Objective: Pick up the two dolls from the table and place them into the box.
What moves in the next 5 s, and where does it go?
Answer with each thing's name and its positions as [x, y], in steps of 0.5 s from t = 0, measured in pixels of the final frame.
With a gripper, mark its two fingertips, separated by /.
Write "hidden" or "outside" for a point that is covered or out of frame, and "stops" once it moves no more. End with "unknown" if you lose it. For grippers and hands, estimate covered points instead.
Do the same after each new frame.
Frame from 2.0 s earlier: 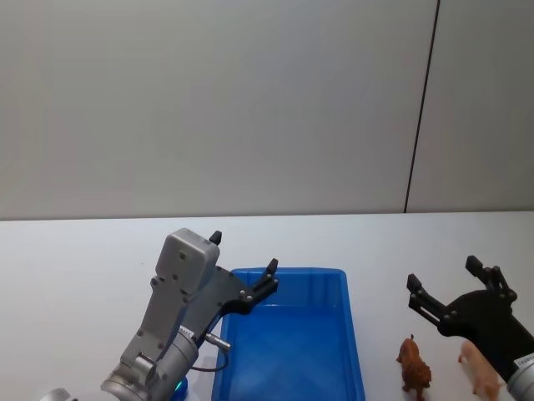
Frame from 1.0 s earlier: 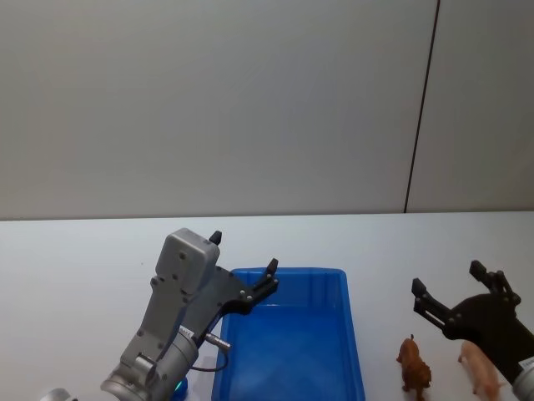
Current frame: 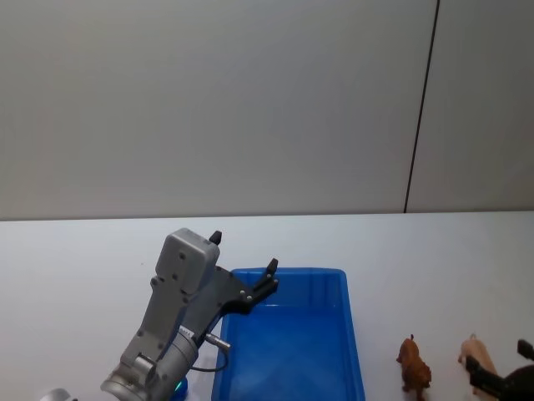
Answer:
pink toy pig: [480, 368] [480, 368] [480, 367] [475, 335] [440, 307] [384, 281] [311, 335] [278, 346] [265, 351] stops
robot's right gripper: [468, 361]/[518, 345] [459, 388]/[504, 372] [461, 384]/[486, 376] [465, 359]/[482, 353] [436, 310]/[452, 303] [380, 289]/[394, 280] [308, 306]/[329, 287] [303, 317]/[338, 285] [347, 330]/[385, 299] [382, 352]/[423, 323] [399, 374]/[438, 348]

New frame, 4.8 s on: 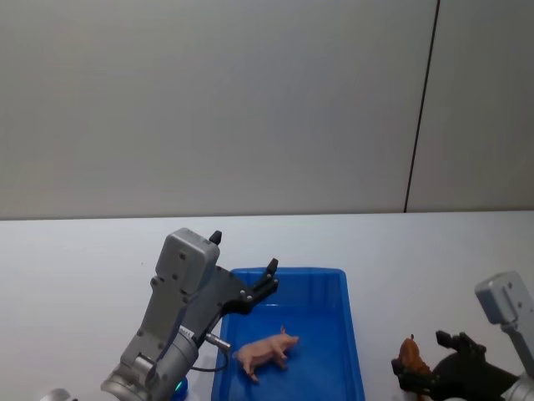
brown toy lion: [414, 368] [413, 362] [412, 352] [399, 315] [354, 277] [296, 300] [274, 317] stops
robot's left gripper: [217, 235]/[270, 262] [217, 235]/[270, 262] [217, 235]/[270, 262] [217, 235]/[270, 262] [217, 235]/[270, 262] [217, 235]/[270, 262] [217, 235]/[270, 262] [217, 235]/[270, 262] [195, 247]/[249, 272] [127, 318]/[184, 337] [95, 389]/outside
robot's right gripper: [394, 365]/[436, 337] [401, 382]/[430, 364] [406, 375]/[423, 363] [395, 333]/[412, 319] [348, 296]/[365, 282] [301, 310]/[325, 287] [314, 322]/[349, 288] [370, 324]/[407, 294] [395, 326]/[433, 297] [403, 327]/[440, 298] [405, 327]/[443, 298]

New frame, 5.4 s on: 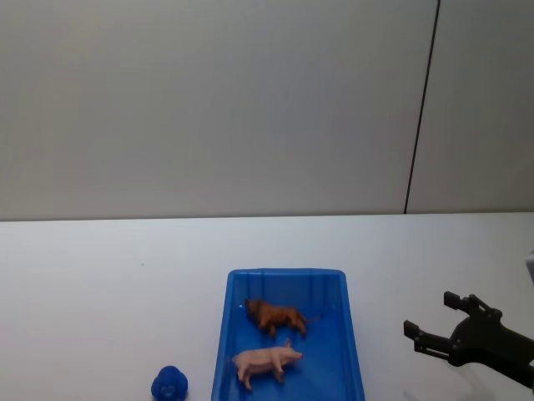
round blue toy: [169, 384] [169, 384] [169, 384] [169, 384] [169, 384] [169, 384] [169, 384] [169, 384] [169, 383] [167, 376] [193, 330]
robot's left gripper: outside outside [88, 377]/outside [87, 302]/[146, 335] [104, 293]/[162, 329] [109, 328]/[160, 363] [121, 347]/[168, 382] [141, 359]/[183, 394] [149, 361]/[185, 393] [157, 360]/[179, 380] [181, 312]/[200, 331]

